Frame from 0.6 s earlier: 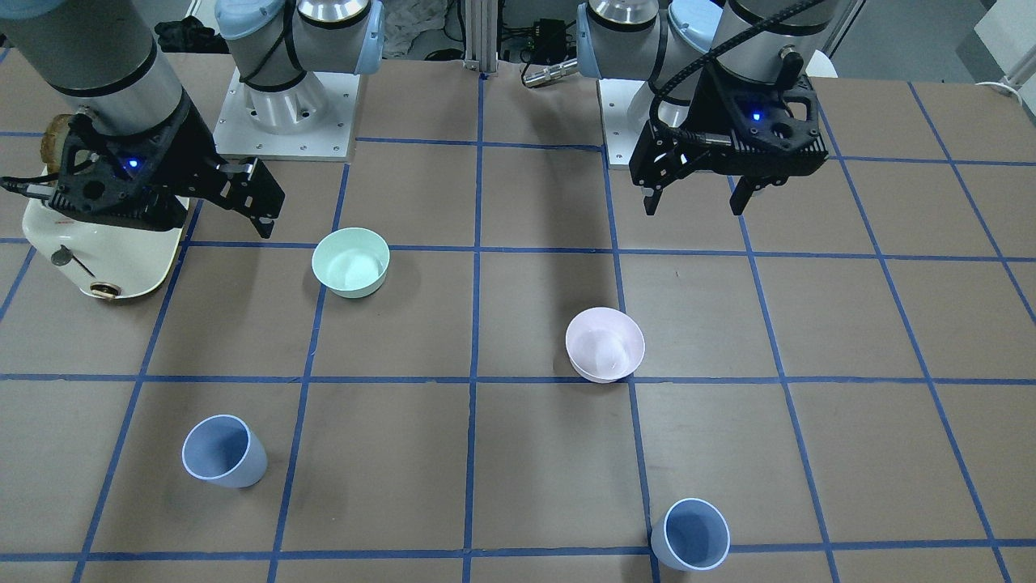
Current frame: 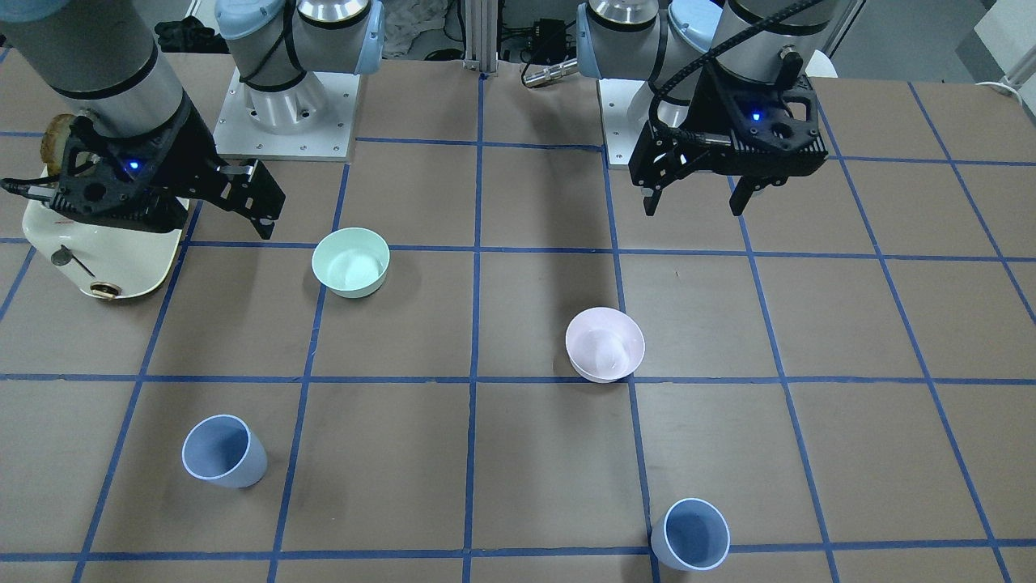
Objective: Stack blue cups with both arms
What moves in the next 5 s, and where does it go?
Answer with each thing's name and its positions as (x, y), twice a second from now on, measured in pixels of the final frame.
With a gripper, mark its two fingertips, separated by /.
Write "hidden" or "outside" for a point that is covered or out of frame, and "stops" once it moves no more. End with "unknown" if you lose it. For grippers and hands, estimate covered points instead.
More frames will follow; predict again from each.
blue cup: (225, 452) (225, 452) (225, 452) (225, 452) (225, 452) (225, 452) (225, 452) (225, 452) (226, 452) (226, 452) (291, 439)
blue cup: (691, 534) (691, 534) (691, 534) (691, 534) hidden hidden hidden (474, 483) (468, 480) (461, 477) (458, 476)
robot's left gripper: (727, 214)/(649, 213) (732, 275)/(651, 273) (732, 453)/(649, 449) (714, 532)/(639, 526) (696, 547)/(644, 541) (650, 526)/(646, 526) (546, 495)/(543, 495) (450, 483)/(447, 482) (460, 467)/(429, 463) (561, 343)/(479, 339) (644, 171)/(563, 177)
robot's right gripper: (268, 234)/(188, 224) (267, 235)/(188, 226) (252, 241)/(173, 230) (240, 266)/(161, 254) (217, 347)/(137, 333) (199, 444)/(122, 432) (203, 456)/(131, 448) (227, 436)/(162, 428) (200, 435)/(189, 434) (173, 450)/(170, 449) (281, 421)/(277, 420)

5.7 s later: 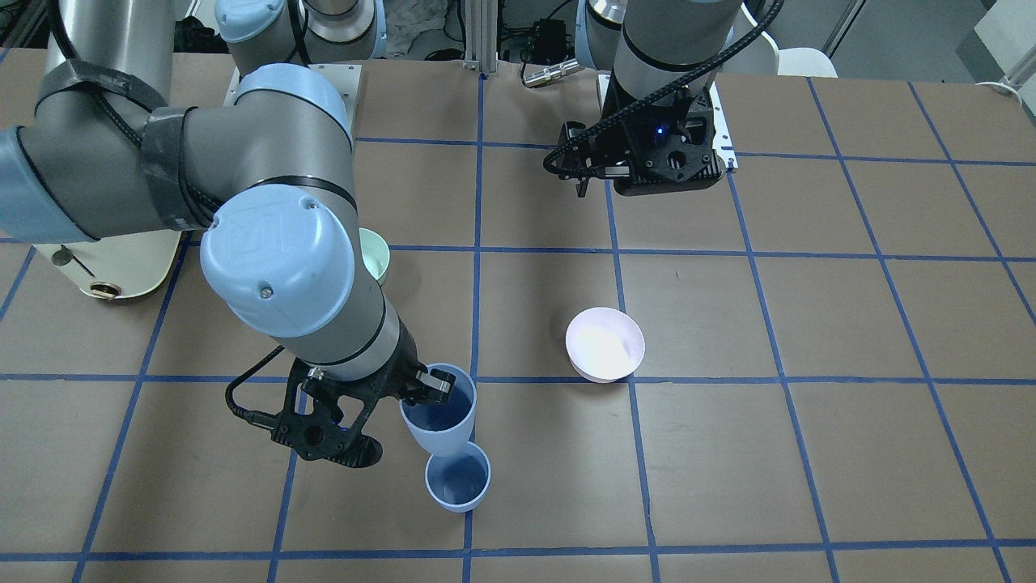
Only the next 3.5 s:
blue cup: (440, 408) (446, 421) (451, 434) (455, 449) (454, 457) stops
robot's left gripper: (654, 187)/(581, 194) (665, 233)/(589, 237) (681, 229)/(605, 233) stops
robot's right gripper: (411, 396)/(408, 395) (421, 414)/(417, 413) (424, 419)/(421, 418) (427, 432)/(423, 431) (438, 447)/(409, 438) (403, 430)/(330, 408) (316, 355)/(235, 345) (272, 268)/(191, 258)

